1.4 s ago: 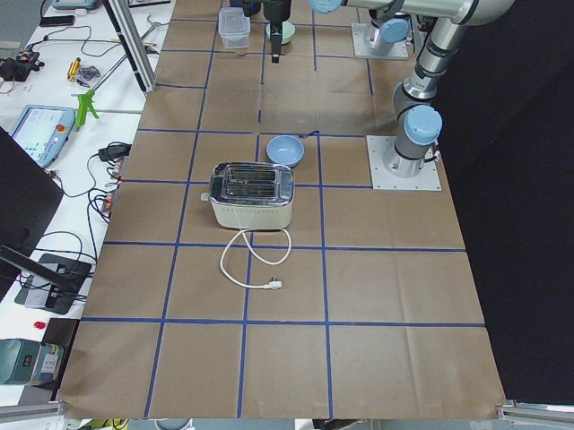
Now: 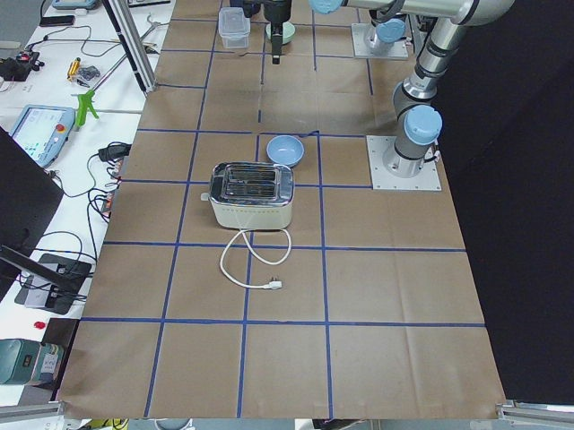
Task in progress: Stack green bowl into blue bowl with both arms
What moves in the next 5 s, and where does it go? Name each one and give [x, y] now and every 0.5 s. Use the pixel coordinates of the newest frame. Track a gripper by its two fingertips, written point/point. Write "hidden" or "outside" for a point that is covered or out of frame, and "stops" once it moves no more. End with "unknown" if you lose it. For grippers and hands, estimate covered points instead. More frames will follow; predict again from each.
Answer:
blue bowl: [285, 150] [285, 150] [285, 150] [286, 151] [287, 151] [288, 152] [280, 133] [269, 105] [259, 81] stops
right gripper: [276, 64]/[276, 60] [280, 91]/[280, 87] [283, 118]/[283, 114] [286, 134]/[286, 129] [287, 137]/[287, 134] [288, 141]/[288, 138] [281, 123]/[281, 120] [270, 95]/[270, 92] [262, 71]/[262, 68] [265, 68]/[264, 64] [267, 64]/[266, 60]

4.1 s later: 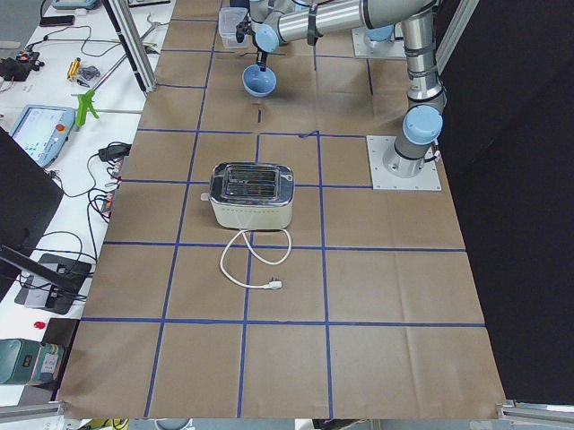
green bowl: hidden hidden hidden hidden hidden hidden [262, 49] [262, 59] [262, 70] [262, 76] [262, 78]
right gripper: [263, 71]/[263, 68] [265, 67]/[265, 64] [268, 63]/[267, 59] [272, 60]/[270, 56] [283, 62]/[283, 58] [279, 66]/[279, 61] [276, 68]/[276, 64] stops
left gripper: outside outside outside outside outside outside [267, 40]/[267, 37] [266, 51]/[266, 48] [266, 61]/[266, 58] [267, 60]/[267, 57] [270, 48]/[270, 44]

